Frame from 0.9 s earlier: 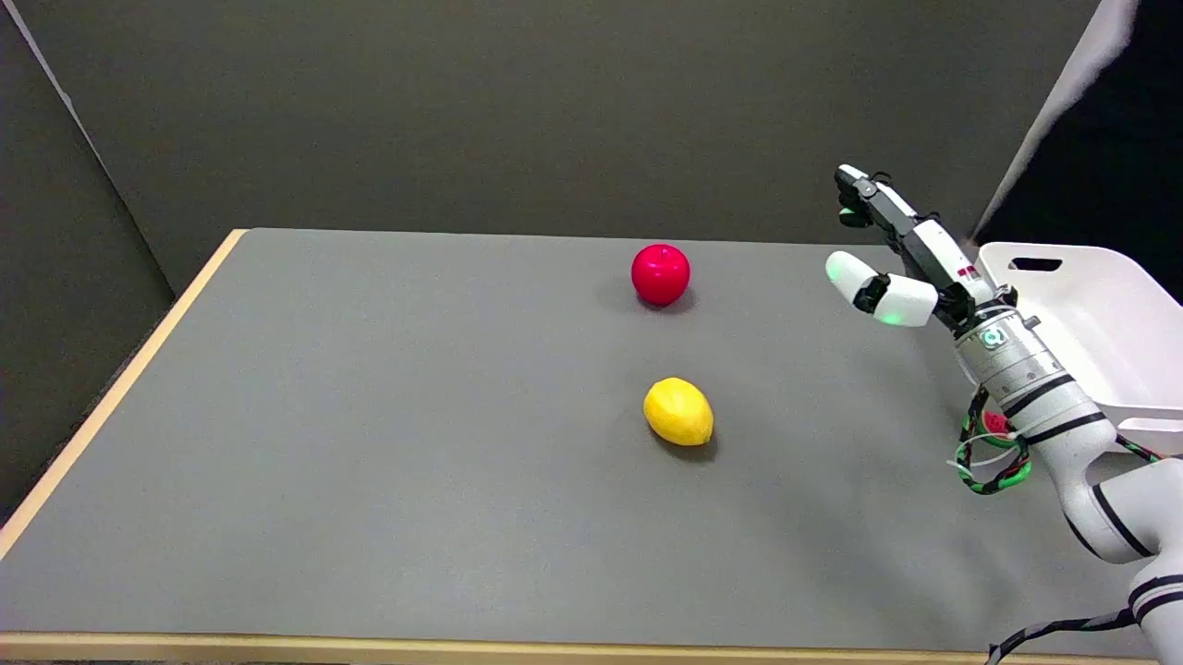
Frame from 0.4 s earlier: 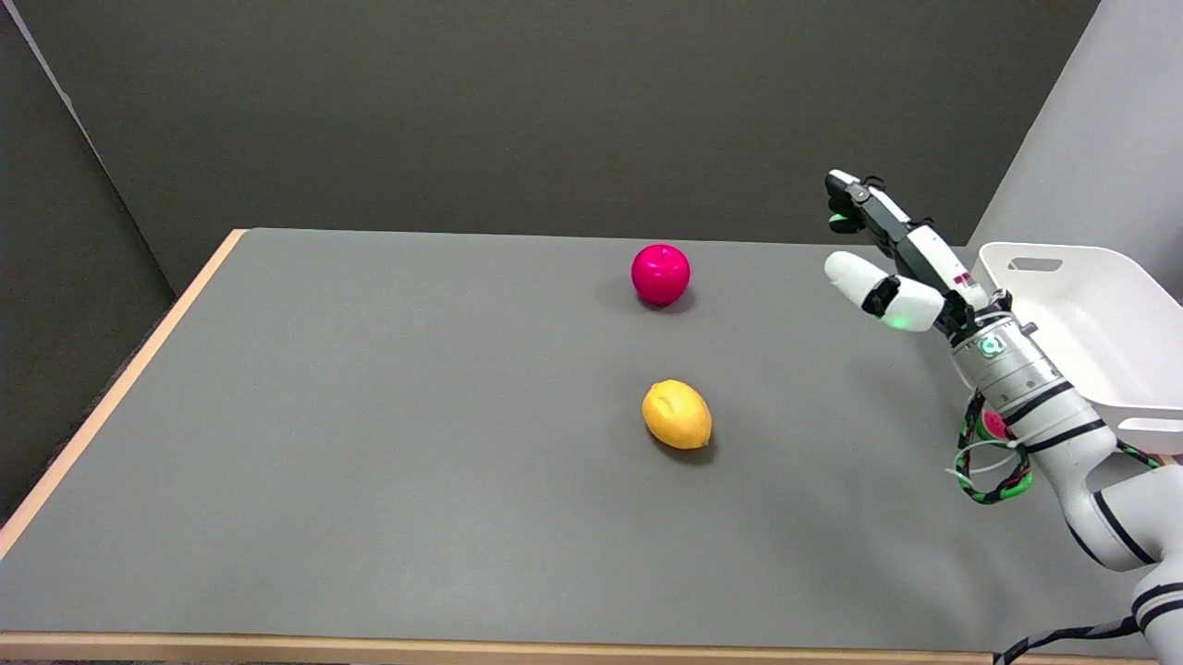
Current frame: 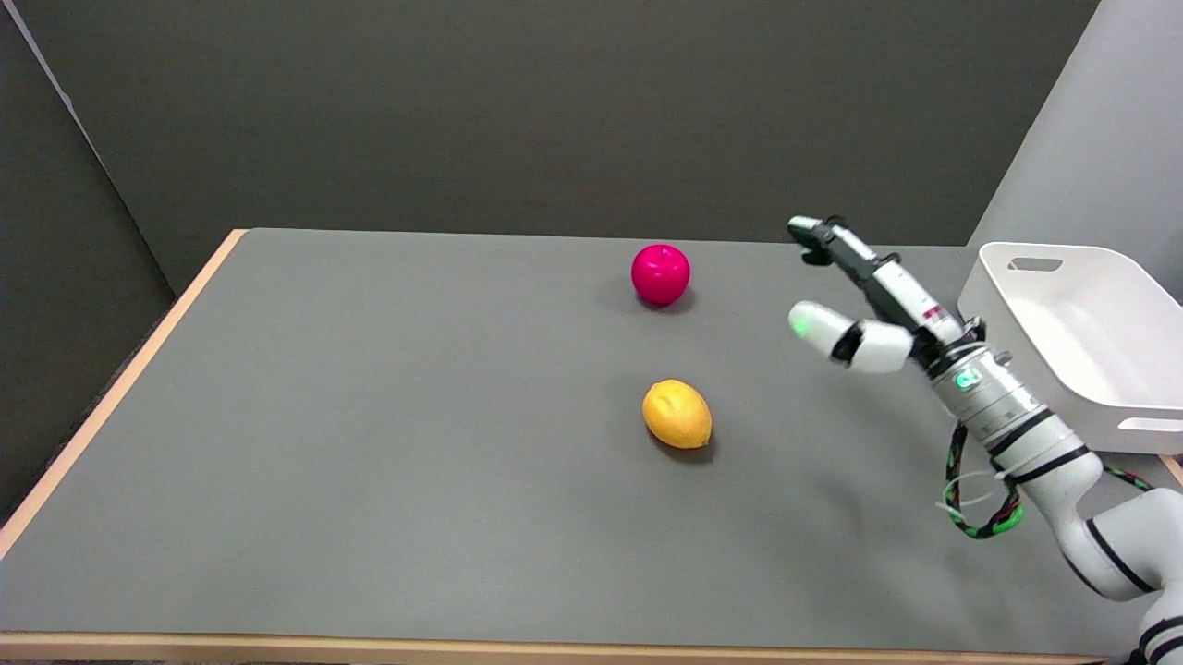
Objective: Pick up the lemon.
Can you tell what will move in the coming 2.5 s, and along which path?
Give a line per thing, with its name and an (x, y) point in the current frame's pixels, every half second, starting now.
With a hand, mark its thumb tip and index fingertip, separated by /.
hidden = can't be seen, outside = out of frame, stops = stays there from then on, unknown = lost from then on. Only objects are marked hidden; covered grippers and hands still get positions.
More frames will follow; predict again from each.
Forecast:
white robot hand: (797, 316)/(793, 225) (723, 392)/(743, 307) (677, 425)/(703, 338) (657, 435)/(683, 342) (649, 449)/(671, 355) (641, 449)/(651, 367)

